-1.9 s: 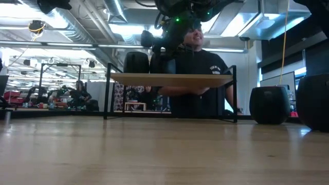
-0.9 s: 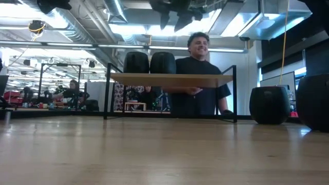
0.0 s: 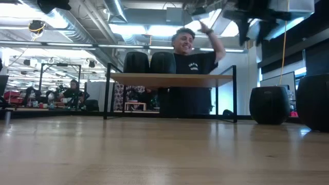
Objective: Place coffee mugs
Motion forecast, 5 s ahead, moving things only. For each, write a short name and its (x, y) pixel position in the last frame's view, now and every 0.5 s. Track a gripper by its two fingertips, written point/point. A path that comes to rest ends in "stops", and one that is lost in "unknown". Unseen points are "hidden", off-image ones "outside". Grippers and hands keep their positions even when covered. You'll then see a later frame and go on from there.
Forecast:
black mug: (270, 105) (270, 105) (270, 105) (270, 105) (270, 105) (268, 105) (266, 105) (264, 102) (263, 98) (262, 97) (252, 95)
robot's right gripper: (241, 47)/(255, 47) (266, 60)/(282, 60) (259, 74)/(274, 75) (257, 89)/(276, 90) (261, 98)/(274, 97) (269, 97)/(273, 97) (270, 97)/(274, 97) (270, 86)/(274, 85) (270, 80)/(273, 80) (272, 79)/(276, 78) (267, 77)/(271, 77)

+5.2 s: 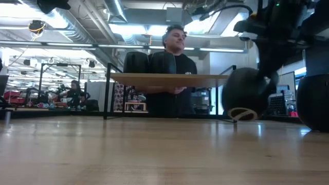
black mug: (248, 94) (215, 54) (202, 36) (193, 42) (197, 55) (211, 59) (200, 91) (37, 79) (28, 84) (16, 87) (8, 90)
robot's left gripper: (70, 8)/(68, 3) (70, 8)/(68, 3) (71, 7)/(69, 2) (71, 7)/(69, 2) (71, 7)/(69, 2) (71, 7)/(69, 2) (71, 7)/(69, 2) (71, 7)/(69, 2) (69, 11)/(67, 6) (68, 12)/(66, 7) (34, 29)/(29, 22)
robot's right gripper: (260, 75)/(263, 75) (230, 40)/(233, 41) (214, 19)/(217, 20) (201, 31)/(203, 31) (201, 45)/(201, 45) (200, 47)/(201, 47) (198, 54)/(206, 53) (151, 38)/(162, 46) (97, 44)/(113, 59) (95, 44)/(111, 59) (99, 47)/(115, 61)

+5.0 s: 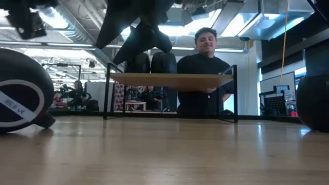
black mug: (8, 90) (2, 92) (6, 91) (9, 89) (13, 85) (27, 83) (35, 87) (37, 87) (37, 87) (22, 72) (36, 66)
robot's left gripper: (29, 31)/(25, 23) outside outside outside (17, 42)/(13, 29) (34, 57)/(31, 46) (48, 19)/(43, 5) (42, 44)/(38, 35) (64, 64)/(56, 54) (56, 87)/(47, 82) (79, 55)/(78, 55)
robot's right gripper: (100, 48)/(116, 62) (110, 56)/(122, 66) (94, 58)/(107, 67) (58, 72)/(77, 81) (59, 84)/(78, 90) (102, 108)/(115, 107) (123, 60)/(132, 67) (113, 2)/(124, 21) (109, 23)/(122, 38) (114, 29)/(127, 42) (151, 35)/(162, 44)

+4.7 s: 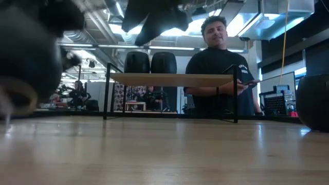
black mug: (14, 63) (50, 68) (70, 85) (73, 88) (76, 90) (77, 91) (77, 91) (71, 89) (61, 86) (75, 81) (113, 63)
robot's left gripper: (51, 78)/(51, 78) (92, 67)/(92, 67) (107, 89)/(107, 89) (107, 86)/(99, 87) (119, 20)/(110, 17) (57, 12)/(51, 3) (34, 56)/(27, 48) (43, 60)/(38, 55) (46, 67)/(42, 62) (39, 57)/(34, 51) (37, 23)/(31, 13)
robot's right gripper: (125, 31)/(137, 44) (171, 36)/(183, 44) (209, 25)/(221, 34) (206, 23)/(218, 32) (202, 29)/(211, 37) (153, 52)/(156, 54) (124, 68)/(123, 71) (110, 92)/(108, 92) (110, 90)/(109, 91) (121, 85)/(121, 86) (144, 55)/(146, 57)

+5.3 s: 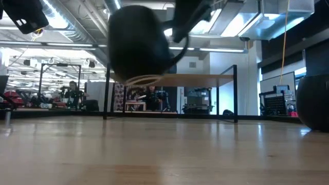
black mug: (142, 46) (187, 33) (196, 37) (196, 48) (194, 59) (192, 61) (191, 63) stops
robot's left gripper: (41, 19)/(36, 9) (49, 23)/(46, 14) (67, 28)/(66, 21) (74, 32)/(74, 26) stops
robot's right gripper: (172, 38)/(174, 40) (207, 24)/(210, 25) (209, 30)/(212, 31) (206, 41)/(209, 41) (200, 55)/(202, 55) (198, 58)/(200, 58) (197, 60)/(199, 60) (195, 60)/(199, 60) (189, 60)/(197, 60) (187, 42)/(197, 43) (184, 5)/(192, 12)

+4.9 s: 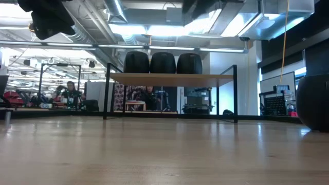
black mug: (324, 103) (324, 103) (324, 103) (324, 103) (324, 103) (324, 103) (324, 103) (326, 103) (310, 98) (283, 89) (255, 86)
robot's left gripper: (74, 32)/(73, 26) (74, 24)/(71, 15) (76, 41)/(74, 27) (78, 42)/(77, 29) (75, 41)/(71, 27) (73, 41)/(70, 27) (78, 43)/(75, 30) stops
robot's right gripper: (183, 15)/(192, 20) outside outside (318, 20)/(317, 33) (327, 46)/outside (322, 62)/outside (310, 69)/(321, 69) (308, 95)/(318, 93) (313, 96)/(315, 96) (295, 92)/(295, 92) (238, 66)/(238, 66)

